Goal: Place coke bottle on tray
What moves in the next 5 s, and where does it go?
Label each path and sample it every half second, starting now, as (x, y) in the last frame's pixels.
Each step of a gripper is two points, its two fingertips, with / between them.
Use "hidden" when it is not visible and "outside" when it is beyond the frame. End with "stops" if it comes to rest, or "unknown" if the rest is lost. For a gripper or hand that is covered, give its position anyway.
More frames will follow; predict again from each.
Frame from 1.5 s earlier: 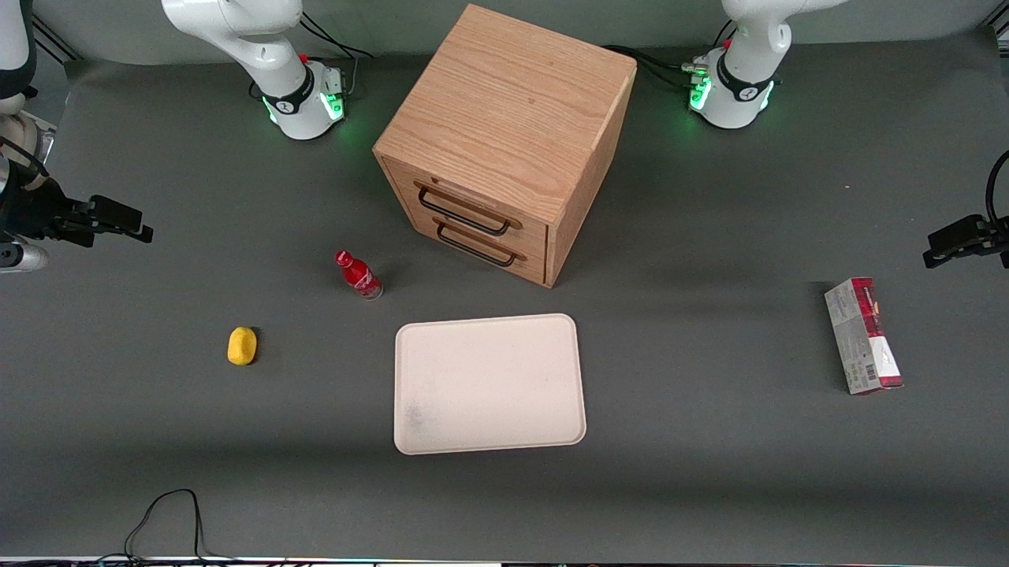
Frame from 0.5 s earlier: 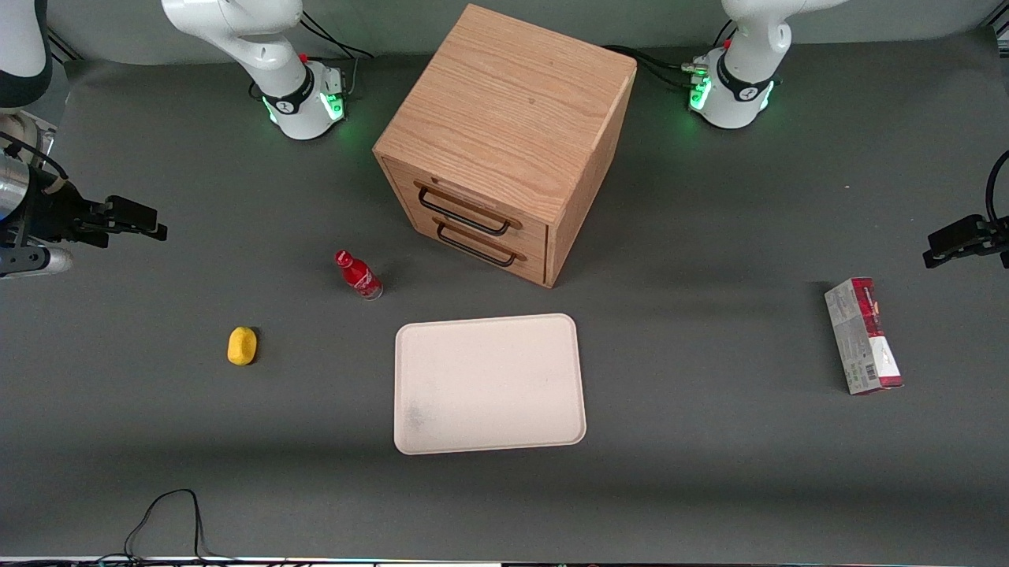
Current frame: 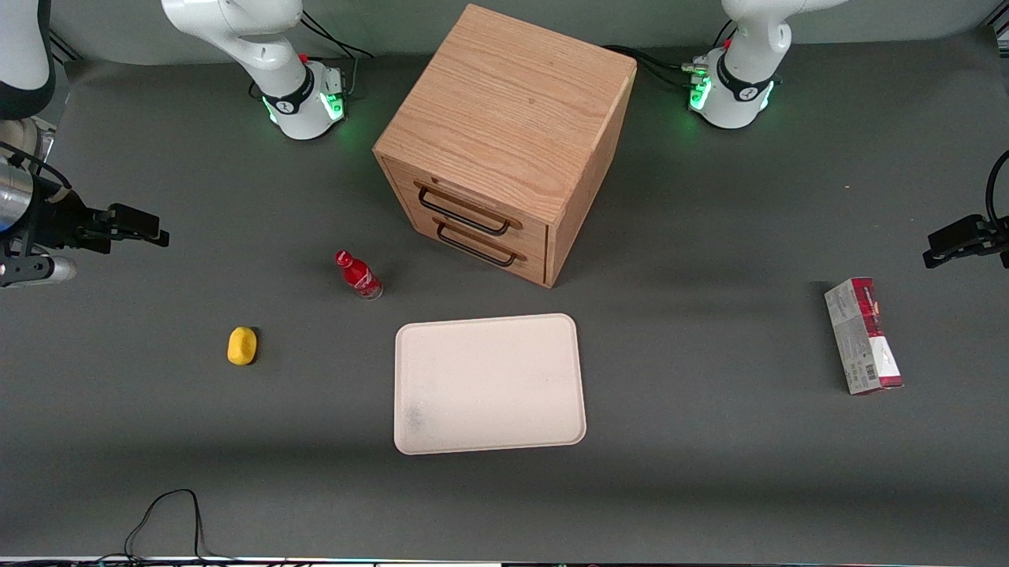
gripper: (112, 247)/(166, 241) (140, 282)/(196, 275) (231, 266)/(289, 263) (257, 264)/(312, 266) (303, 264)/(352, 267) (315, 254)/(361, 256) (321, 257)/(365, 259) (322, 258)/(366, 260) (333, 257)/(366, 259) (343, 259)/(357, 259) (337, 257)/(352, 257)

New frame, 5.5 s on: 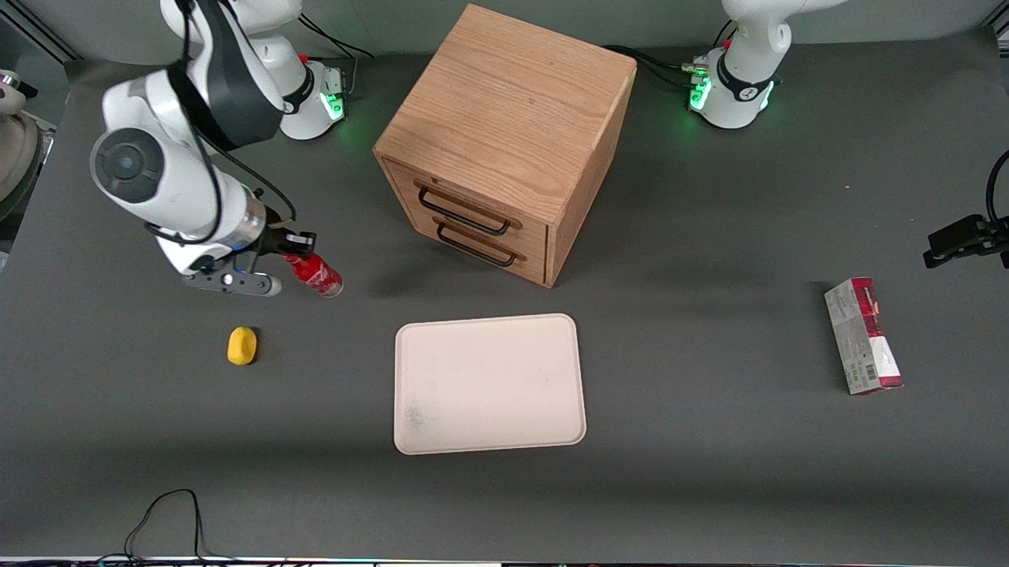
red coke bottle: (315, 273) (285, 265) (291, 298) (340, 358) (368, 389) (397, 401) (404, 408) stops
gripper: (289, 251)/(306, 252) (254, 243)/(273, 245) (257, 278)/(275, 281) (315, 344)/(332, 349) (344, 372)/(359, 378) (376, 384)/(390, 389) (388, 389)/(402, 394) (393, 390)/(409, 395) (380, 386)/(426, 398) (370, 383)/(417, 395) (315, 342)/(366, 347)

